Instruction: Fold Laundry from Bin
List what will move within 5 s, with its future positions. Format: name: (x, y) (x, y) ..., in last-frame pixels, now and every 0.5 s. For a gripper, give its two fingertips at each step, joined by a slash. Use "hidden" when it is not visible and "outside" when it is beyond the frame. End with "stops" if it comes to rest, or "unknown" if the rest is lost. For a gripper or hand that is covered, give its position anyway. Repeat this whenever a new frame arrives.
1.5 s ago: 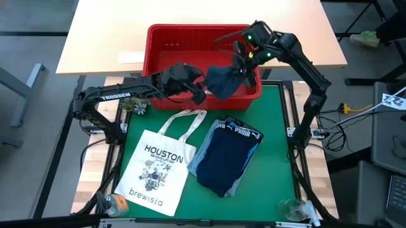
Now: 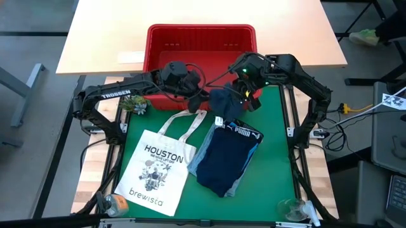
navy boxer briefs: (225, 103) (224, 103) (223, 103) (218, 102) (215, 112) (210, 118) (207, 124) (202, 131) (189, 141) (182, 147) (180, 148)
robot's left gripper: (209, 95)/(211, 99) (209, 91)/(210, 95) (213, 97)/(213, 101) (211, 95)/(211, 95) (204, 103)/(204, 103) (204, 105)/(204, 105) (193, 117)/(193, 118) (185, 129)/(185, 129) (168, 143)/(168, 143) (161, 158)/(161, 158) (157, 161)/(157, 161)
robot's right gripper: (230, 93)/(230, 93) (230, 93)/(230, 93) (226, 93)/(226, 93) (227, 93)/(227, 92) (228, 94)/(226, 89) (229, 110)/(225, 101) (223, 115)/(219, 106) (206, 120)/(201, 112) (202, 130)/(196, 123) (191, 130)/(186, 123) (184, 140)/(178, 134)

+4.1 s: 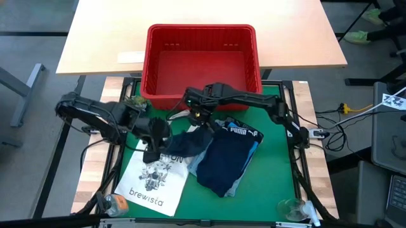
navy boxer briefs: (187, 143) (181, 148) (180, 148) (180, 149) (182, 143) (185, 133) (189, 122) (198, 126) (209, 139) (216, 146) (217, 150)
robot's left gripper: (166, 146)/(166, 147) (159, 159)/(159, 159) (158, 161)/(158, 161) (158, 161)/(158, 161) (159, 161)/(159, 161) (159, 151)/(159, 151) (164, 127)/(164, 127) (187, 142)/(187, 142) (203, 163)/(203, 164) (212, 176)/(212, 176) (219, 193)/(219, 194)
robot's right gripper: (201, 130)/(195, 123) (190, 131)/(185, 124) (183, 139)/(178, 133) (185, 138)/(180, 133) (187, 136)/(187, 136) (190, 118)/(190, 118) (195, 83)/(195, 83) (222, 94)/(222, 94) (233, 114)/(233, 114) (252, 123)/(252, 123) (262, 135)/(262, 135)

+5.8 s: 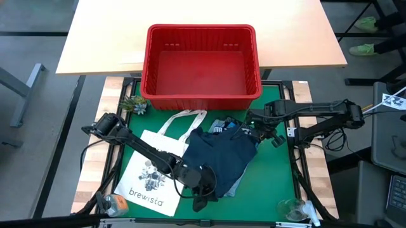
robot's right gripper: (263, 136)/(261, 134) (263, 137)/(259, 132) (255, 139)/(251, 135) (268, 144)/(265, 140) (255, 145)/(252, 141) (256, 148)/(254, 143) (253, 152)/(250, 147) (252, 148)/(250, 144) (251, 142)/(251, 142) (252, 135)/(252, 135) (253, 137)/(252, 133)

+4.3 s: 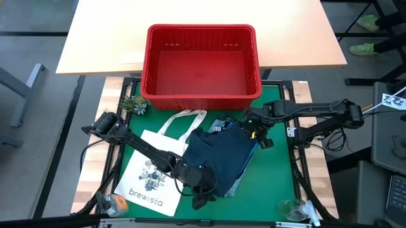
robot's left gripper: (215, 194)/(215, 200) (212, 202)/(212, 207) (196, 176)/(197, 182) (173, 154)/(175, 159) (177, 144)/(179, 148) (186, 136)/(189, 138) (187, 140)/(190, 142) (191, 143)/(195, 144) (199, 146)/(199, 146) (208, 138)/(208, 138) (214, 142)/(214, 142)
robot's right gripper: (252, 135)/(252, 135) (252, 135)/(252, 134) (254, 138)/(252, 132) (255, 138)/(252, 133) (255, 138)/(253, 133) (255, 138)/(253, 133) (252, 138)/(249, 132) (252, 138)/(250, 132) (252, 138)/(250, 132) (252, 138)/(249, 132) (241, 136)/(239, 130)

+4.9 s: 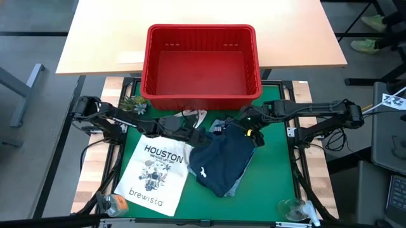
navy boxer briefs: (222, 158) (224, 158) (226, 159) (226, 159) (226, 159) (226, 159) (226, 159) (226, 159) (226, 159) (226, 160) (228, 164)
robot's left gripper: (213, 141)/(213, 141) (226, 150)/(226, 150) (241, 164)/(241, 164) (239, 168)/(240, 172) (236, 167)/(236, 171) (217, 158)/(218, 161) (207, 159)/(208, 162) (206, 156)/(211, 162) (209, 169)/(211, 173) (210, 176)/(211, 176) (215, 185)/(216, 185)
robot's right gripper: (244, 136)/(242, 130) (241, 137)/(239, 131) (252, 137)/(249, 131) (249, 137)/(246, 130) (249, 140)/(246, 134) (241, 151)/(237, 144) (233, 155)/(229, 149) (232, 156)/(228, 150) (232, 155)/(228, 149) (232, 158)/(230, 154) (240, 137)/(240, 136)

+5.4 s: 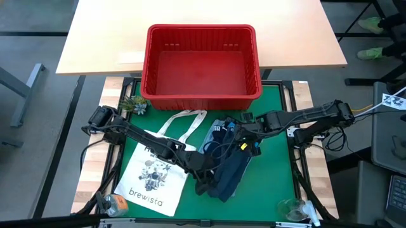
navy boxer briefs: (228, 166) (229, 169) (230, 172) (230, 174) (230, 174) (230, 174) (229, 172) (227, 168) (227, 166) stops
robot's left gripper: (216, 182)/(217, 185) (217, 178)/(218, 186) (219, 172)/(221, 179) (212, 182)/(215, 190) (213, 185)/(215, 192) (213, 185)/(215, 192) (212, 185)/(214, 188) (207, 181)/(207, 181) (204, 182)/(204, 182) (202, 181)/(203, 184) (200, 185)/(201, 187)
robot's right gripper: (241, 137)/(240, 136) (243, 137)/(243, 136) (246, 139)/(245, 134) (247, 141)/(245, 133) (235, 144)/(232, 136) (232, 148)/(230, 141) (227, 143)/(227, 142) (229, 126)/(229, 125) (228, 118)/(228, 118) (229, 120)/(229, 116) (234, 118)/(233, 111)

